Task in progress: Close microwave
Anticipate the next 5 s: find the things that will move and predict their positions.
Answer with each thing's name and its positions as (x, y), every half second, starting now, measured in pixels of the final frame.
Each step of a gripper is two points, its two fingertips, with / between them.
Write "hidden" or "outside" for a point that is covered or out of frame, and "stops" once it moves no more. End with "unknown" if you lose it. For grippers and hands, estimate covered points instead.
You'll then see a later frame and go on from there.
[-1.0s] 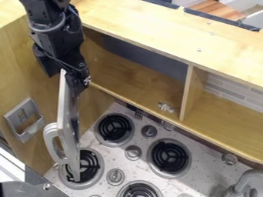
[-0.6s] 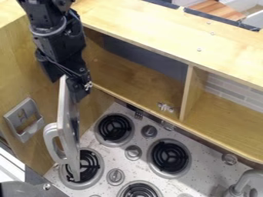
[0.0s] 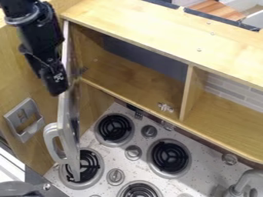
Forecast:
silver microwave door: (69, 99) (70, 99) (70, 99) (71, 99) (77, 98) (89, 95) (101, 91) (113, 85) (122, 79) (125, 75) (126, 74)
black robot gripper: (60, 93)/(54, 94) (47, 89)/(42, 91) (49, 94)/(44, 95) (52, 99)/(46, 100) (64, 105)/(58, 106) (90, 112)/(84, 113) (110, 110)/(104, 111) (124, 95)/(117, 97) (128, 80)/(120, 85) (130, 74)/(121, 80) (131, 73)/(122, 80)

